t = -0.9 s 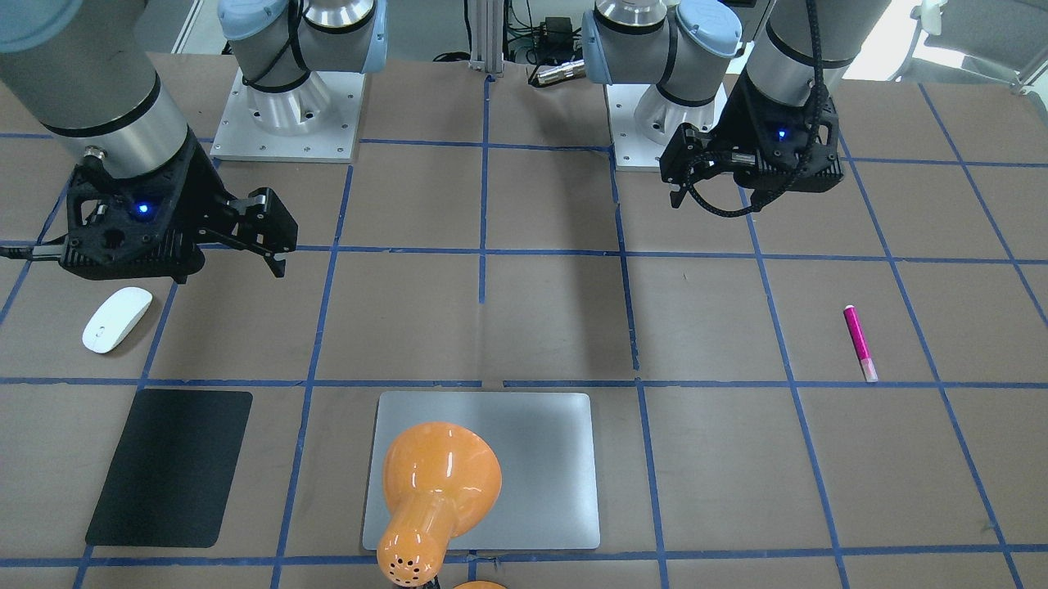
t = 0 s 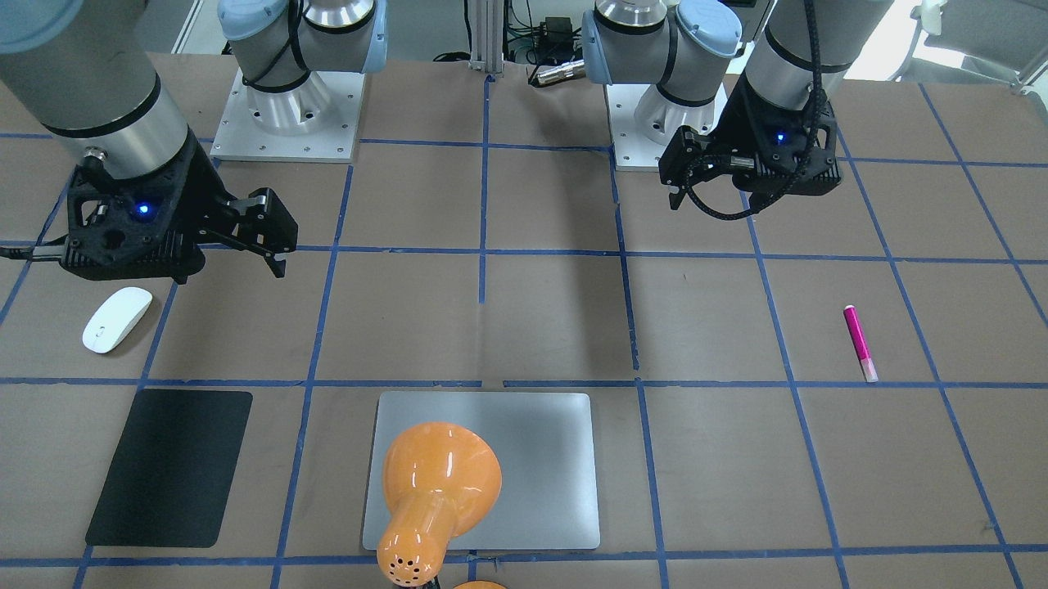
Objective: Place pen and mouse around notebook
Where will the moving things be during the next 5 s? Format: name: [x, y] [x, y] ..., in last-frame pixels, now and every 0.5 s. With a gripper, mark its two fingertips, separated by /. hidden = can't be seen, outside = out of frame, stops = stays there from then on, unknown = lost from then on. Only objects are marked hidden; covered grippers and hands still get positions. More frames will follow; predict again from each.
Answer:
white computer mouse: [116, 319] [116, 319] [116, 319] [116, 319] [116, 319] [116, 319] [112, 318] [109, 318] [109, 365] [141, 425] [164, 455]
pink pen: [860, 344] [860, 344] [860, 344] [860, 344] [860, 344] [860, 344] [860, 344] [860, 344] [860, 344] [877, 353] [853, 373]
robot's left gripper: [748, 210]/[675, 206] [771, 217]/[700, 217] [846, 232]/[779, 242] [926, 263]/[866, 270] [927, 297]/[872, 301] [904, 316]/[852, 318] [893, 330]/[846, 331] [881, 337]/[839, 338] [864, 342]/[847, 342] [873, 343]/[864, 343] [874, 373]/[865, 377]
robot's right gripper: [279, 271]/[191, 277] [193, 296]/[108, 302] [101, 343]/[27, 344] [108, 359]/[45, 355] [126, 338]/[71, 328] [146, 326]/[94, 313] [145, 328]/[96, 314] [132, 324]/[98, 315] [126, 356]/[88, 349] [176, 446]/[134, 444] [199, 458]/[153, 458]

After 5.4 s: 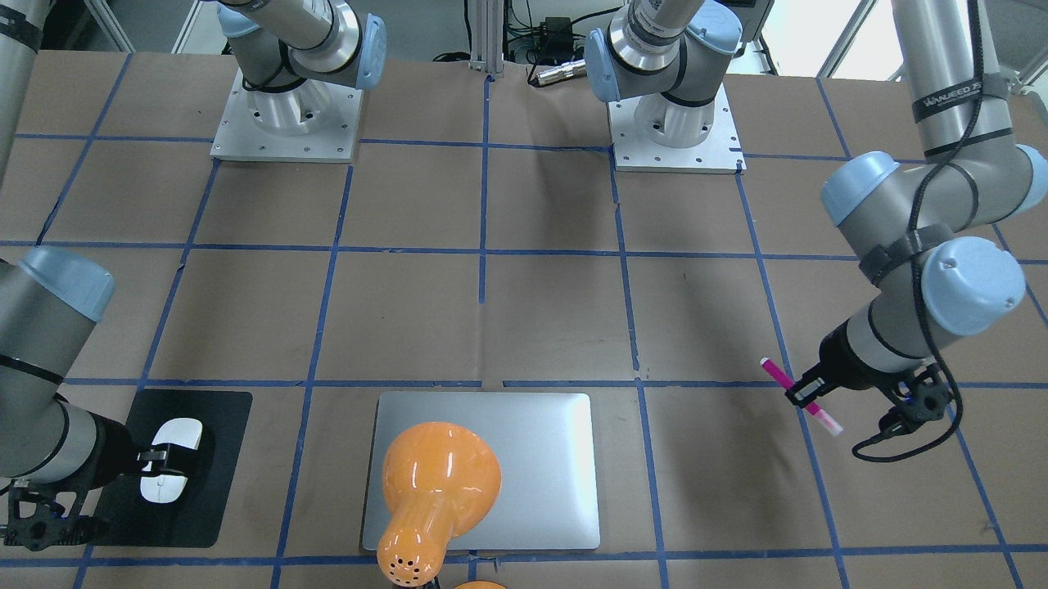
pink pen: [801, 396] [675, 384] [569, 369] [515, 342] [498, 335] [488, 331] stops
robot's left gripper: [797, 392]/[790, 397] [673, 385]/[667, 393] [562, 365]/[558, 374] [511, 339]/[508, 348] [497, 327]/[495, 336] [488, 327]/[486, 336] [487, 328]/[485, 338] [497, 313]/[482, 358] [552, 331]/[518, 375] [643, 325]/[593, 356] [739, 289]/[670, 303]
robot's right gripper: [193, 468]/[125, 469] [201, 398]/[119, 406] [274, 274]/[189, 285] [287, 280]/[203, 285] [297, 284]/[215, 287] [294, 283]/[211, 286] [287, 279]/[204, 281] [289, 279]/[206, 280] [288, 278]/[205, 279] [289, 278]/[206, 279] [296, 275]/[214, 273]

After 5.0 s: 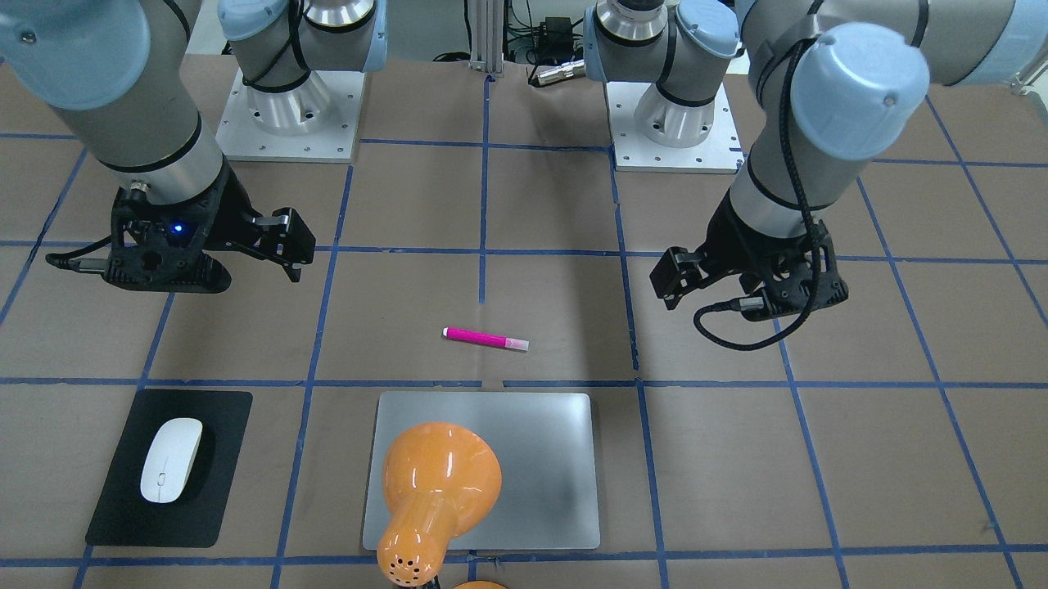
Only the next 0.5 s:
robot's left gripper: [739, 289]/[670, 303] [780, 253]/[706, 261]

